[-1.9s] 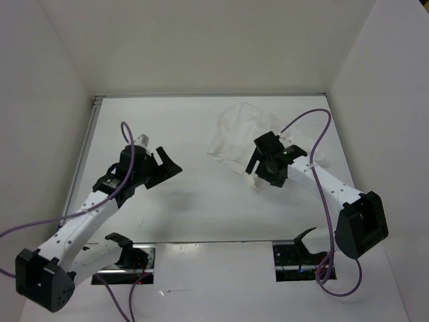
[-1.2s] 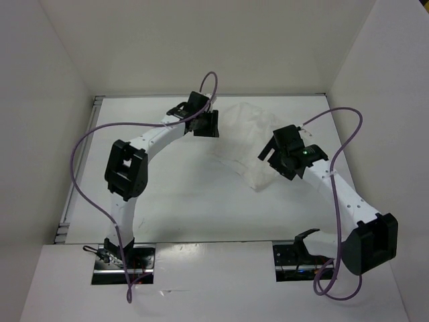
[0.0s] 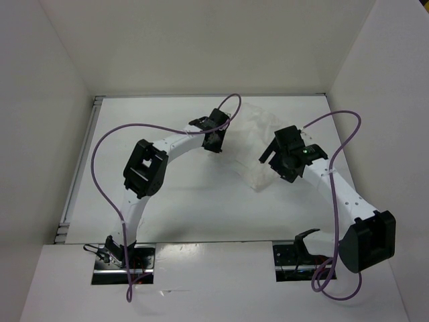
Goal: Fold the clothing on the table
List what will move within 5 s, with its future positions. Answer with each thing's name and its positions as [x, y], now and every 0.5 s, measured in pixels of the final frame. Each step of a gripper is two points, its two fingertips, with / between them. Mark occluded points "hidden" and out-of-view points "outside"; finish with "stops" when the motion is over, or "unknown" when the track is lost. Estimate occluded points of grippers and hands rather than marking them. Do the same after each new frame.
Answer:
white pleated skirt: [257, 144] [269, 145] [254, 148] [237, 151] [226, 153] [225, 151] [224, 149] [225, 149] [228, 152] stops
robot's left gripper: [215, 151]/[218, 151] [243, 135]/[243, 135] [193, 160]/[193, 160] [181, 153]/[181, 153] [180, 155]/[180, 155] [179, 156]/[179, 156] [179, 157]/[179, 157] [186, 181]/[186, 181] [191, 188]/[191, 188] stops
robot's right gripper: [264, 162]/[281, 175] [267, 160]/[285, 174] [271, 164]/[287, 176] [252, 186]/[255, 187] [238, 194]/[245, 197] [226, 196]/[233, 199] [224, 194]/[224, 194] [265, 179]/[265, 179] [265, 189]/[273, 191] [267, 183]/[275, 186] [269, 172]/[276, 176]

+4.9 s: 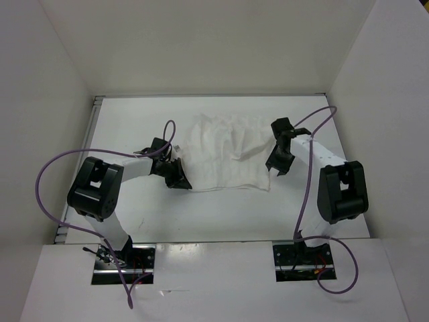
white pleated skirt: [229, 152] [229, 152] [229, 152] [241, 111] [246, 129] [222, 163] [227, 112] [223, 146] [223, 173] [224, 167] [226, 166]
robot's left gripper: [191, 187]/[191, 187] [191, 188]/[191, 188] [191, 188]/[191, 188] [188, 86]/[188, 86] [185, 110]/[185, 110] [177, 114]/[177, 114] [181, 86]/[181, 86] [181, 158]/[181, 158] [176, 201]/[176, 201] [177, 167]/[177, 167] [181, 159]/[181, 159]
robot's right gripper: [270, 171]/[278, 174] [265, 183]/[272, 187] [266, 185]/[266, 185] [287, 81]/[287, 81] [286, 105]/[286, 105] [279, 127]/[279, 127] [271, 88]/[271, 88] [263, 161]/[263, 161] [264, 206]/[264, 206] [269, 182]/[269, 182] [266, 166]/[266, 166]

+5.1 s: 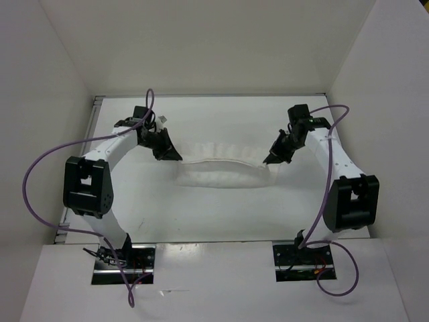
robot's left gripper: [181, 159]/[181, 159] [183, 143]/[189, 138] [160, 140]/[175, 131] [167, 166]/[182, 159] [180, 169]/[188, 165] [192, 169]/[192, 169] [191, 170]/[191, 170] [207, 150]/[207, 150] [210, 156]/[210, 156] [219, 156]/[219, 156] [242, 166]/[242, 166]
robot's right gripper: [266, 162]/[266, 162] [267, 145]/[274, 151] [278, 133]/[288, 140] [271, 160]/[281, 166] [269, 157]/[279, 163] [241, 168]/[241, 168] [227, 171]/[227, 171] [204, 173]/[204, 173] [224, 160]/[227, 161] [242, 177]/[245, 179] [240, 177]/[243, 179]

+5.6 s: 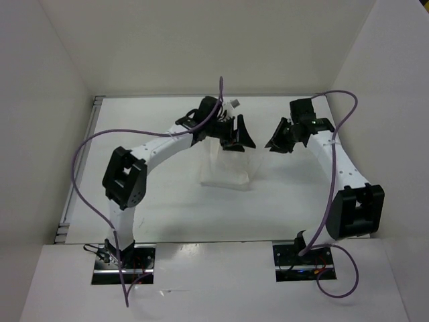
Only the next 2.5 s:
robot's left gripper: [245, 149]/[255, 146] [204, 146]/[204, 146] [202, 155]/[202, 155] [200, 154]/[200, 154] [188, 171]/[198, 169] [178, 182]/[193, 177]
robot's right gripper: [266, 147]/[269, 149] [226, 155]/[226, 155] [225, 160]/[225, 160] [268, 147]/[270, 148] [264, 178]/[271, 183] [267, 182]/[274, 189]

